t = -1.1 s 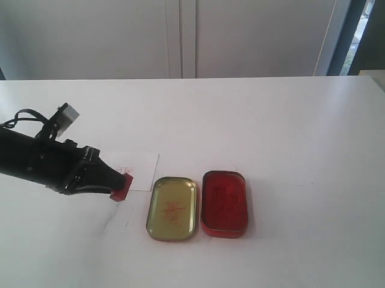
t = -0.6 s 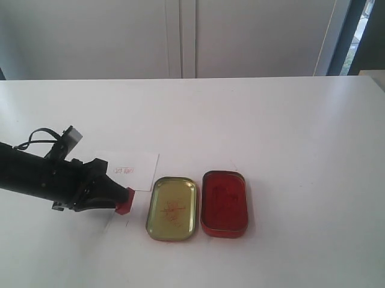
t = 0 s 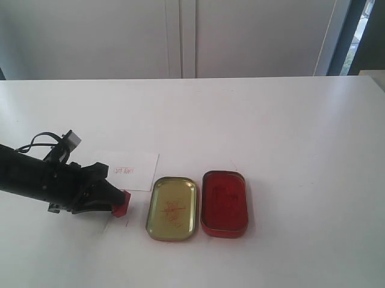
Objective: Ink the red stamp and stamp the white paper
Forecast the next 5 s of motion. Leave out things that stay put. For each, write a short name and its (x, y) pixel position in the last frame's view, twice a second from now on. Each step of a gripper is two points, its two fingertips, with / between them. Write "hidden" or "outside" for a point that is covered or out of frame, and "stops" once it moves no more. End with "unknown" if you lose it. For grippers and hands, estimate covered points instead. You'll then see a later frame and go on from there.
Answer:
red stamp: (115, 203) (113, 203) (108, 206) stops
robot's left gripper: (116, 204)/(127, 196) (115, 204)/(126, 196) (109, 210)/(127, 198) (107, 211)/(127, 197) (104, 212)/(124, 198) (96, 214)/(118, 201) (65, 203)/(91, 197) (68, 184)/(70, 184) (68, 186)/(70, 185) (49, 183)/(51, 183) (22, 175)/(25, 175)

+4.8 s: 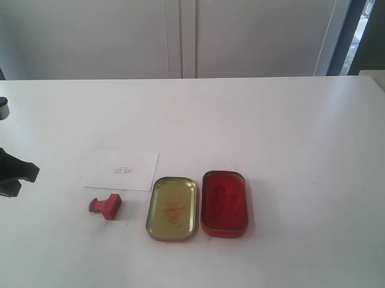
robot's left gripper: (25, 177)/(28, 177) (16, 171)/(19, 171) outside outside outside outside outside outside stops

